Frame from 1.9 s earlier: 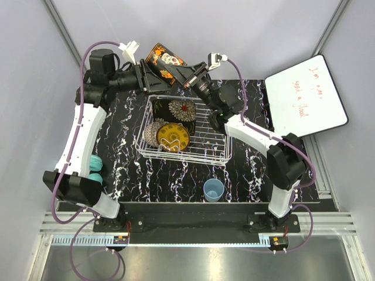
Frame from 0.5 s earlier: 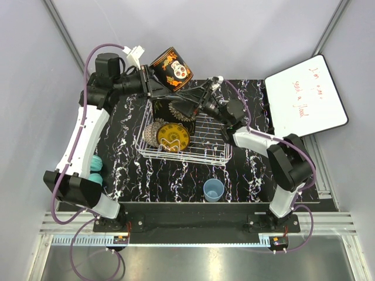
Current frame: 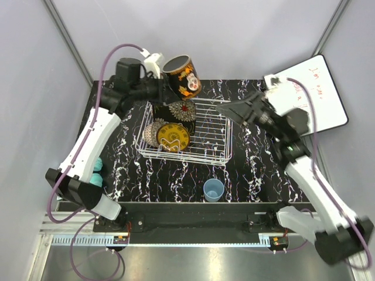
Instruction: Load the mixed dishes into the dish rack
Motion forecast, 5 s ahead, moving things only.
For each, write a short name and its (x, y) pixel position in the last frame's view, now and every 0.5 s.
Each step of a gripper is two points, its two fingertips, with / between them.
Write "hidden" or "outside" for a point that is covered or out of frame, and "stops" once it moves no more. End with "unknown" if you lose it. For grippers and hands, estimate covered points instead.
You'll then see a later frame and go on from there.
black mug with orange flowers and skull: (182, 77) (208, 94) (217, 101) (219, 108) (219, 116) stops
robot's left gripper: (177, 98)/(179, 99) (201, 112)/(203, 113) (207, 115)/(209, 116) (206, 122)/(209, 123) (207, 126)/(209, 127) (207, 126)/(209, 128) (201, 135)/(212, 142) (204, 128)/(216, 135) (172, 114)/(187, 133) (154, 120)/(171, 138) (158, 130)/(173, 148)
robot's right gripper: (219, 108)/(219, 106) (229, 122)/(238, 123) (233, 125)/(244, 128) (233, 127)/(245, 131) (238, 131)/(251, 134) (241, 132)/(255, 136) (240, 131)/(253, 135) (232, 141)/(248, 143) (209, 164)/(230, 155) (205, 168)/(223, 161) (200, 188)/(215, 181)

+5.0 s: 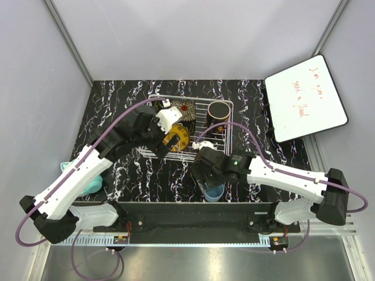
light blue plastic cup: (213, 190) (213, 190) (214, 186) (194, 131) (180, 113) (176, 102) (174, 98) (175, 100) (174, 98) (172, 95) (176, 98)
robot's left gripper: (158, 130)/(173, 148) (158, 129)/(173, 147) (154, 127)/(171, 143) (147, 116)/(165, 126) (151, 96)/(164, 100) (158, 93)/(164, 95) (158, 87)/(160, 86) (157, 82)/(160, 83) (169, 94)/(171, 95) (171, 94)/(174, 95) (171, 93)/(175, 94)
robot's right gripper: (200, 188)/(215, 180) (199, 194)/(212, 186) (207, 188)/(207, 188) (188, 131)/(189, 131) (177, 114)/(178, 114) (177, 97)/(177, 97) (178, 93)/(178, 93) (180, 98)/(180, 98) (178, 95)/(178, 95) (177, 93)/(177, 93) (175, 91)/(174, 91)

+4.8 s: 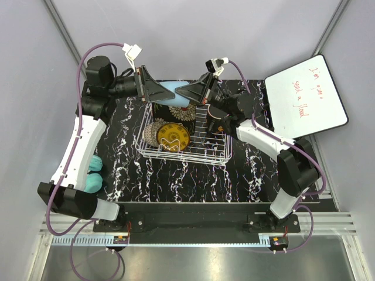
light blue plastic cup: (171, 94) (181, 102) (192, 111) (200, 121) (207, 133) (205, 140) (206, 141) (208, 143) (211, 145) stops
robot's left gripper: (172, 94)/(175, 95) (171, 95)/(175, 96) (173, 96)/(180, 103) (196, 117)/(203, 129) (206, 127)/(211, 140) (204, 133)/(208, 145) (203, 134)/(207, 146) (208, 137)/(212, 150) (209, 138)/(214, 150) (209, 136)/(216, 152) (207, 131)/(214, 149)
robot's right gripper: (176, 92)/(175, 92) (178, 94)/(175, 96) (212, 102)/(211, 106) (244, 120)/(251, 120) (245, 132)/(254, 135) (247, 135)/(256, 138) (247, 137)/(256, 141) (247, 138)/(256, 142) stops

